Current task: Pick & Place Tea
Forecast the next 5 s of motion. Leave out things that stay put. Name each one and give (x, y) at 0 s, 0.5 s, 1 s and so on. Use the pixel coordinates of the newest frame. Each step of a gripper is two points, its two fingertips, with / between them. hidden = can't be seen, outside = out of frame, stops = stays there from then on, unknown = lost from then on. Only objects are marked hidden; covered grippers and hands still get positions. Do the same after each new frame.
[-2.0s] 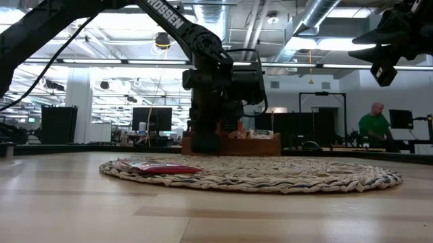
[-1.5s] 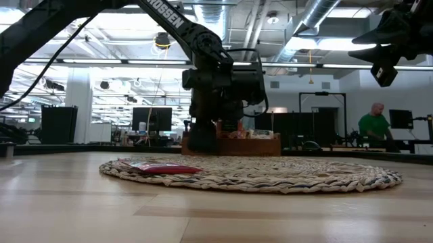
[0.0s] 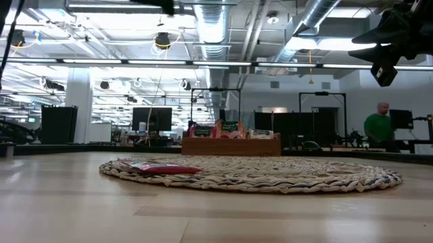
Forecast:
red tea packet: (160, 167) (160, 167) (160, 167) (154, 166) (144, 153) (139, 124) (142, 99) (169, 93) (197, 87) (205, 106) (204, 124)
robot's left gripper: (175, 13)/outside (151, 88)/(157, 82) (139, 146)/(143, 148) (139, 160)/(144, 163) (140, 169)/(144, 170) (141, 169)/(142, 169) (145, 89)/(145, 89) (196, 53)/(196, 53) (204, 59)/(204, 60) (203, 101)/(203, 102) (201, 115)/(201, 116)

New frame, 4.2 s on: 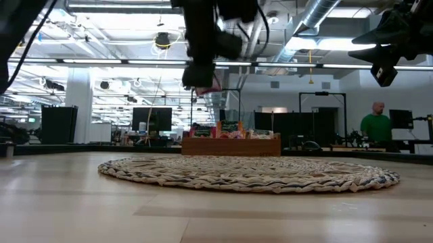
red tea packet: (208, 84) (204, 116) (204, 127) (204, 128) (204, 128) (203, 129) (203, 130) (204, 133) (202, 135) stops
robot's left gripper: (206, 77)/(206, 77) (201, 107)/(201, 108) (203, 117)/(203, 117) (203, 119)/(203, 120) (203, 119)/(203, 119) (202, 121)/(202, 121) (202, 129)/(202, 129) (201, 127)/(200, 127) (198, 132)/(198, 133) (199, 128)/(196, 134) (202, 101)/(197, 111)

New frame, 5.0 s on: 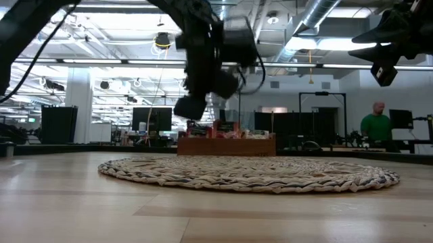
robot's left gripper: (202, 101)/(197, 111) (172, 66)/(177, 66) (166, 40)/(172, 35) (145, 63)/(151, 55) (126, 66)/(128, 54) (119, 80)/(120, 69) (118, 84)/(118, 74) (122, 69)/(121, 59) (116, 54)/(113, 43) (112, 68)/(108, 56) (111, 68)/(107, 56)
robot's right gripper: (352, 44)/(349, 54) (352, 44)/(349, 53) (358, 32)/(353, 43) (359, 26)/(354, 37) (360, 9)/(353, 18) (366, 4)/(357, 13) (350, 35)/(343, 42) (356, 32)/(347, 38) stops

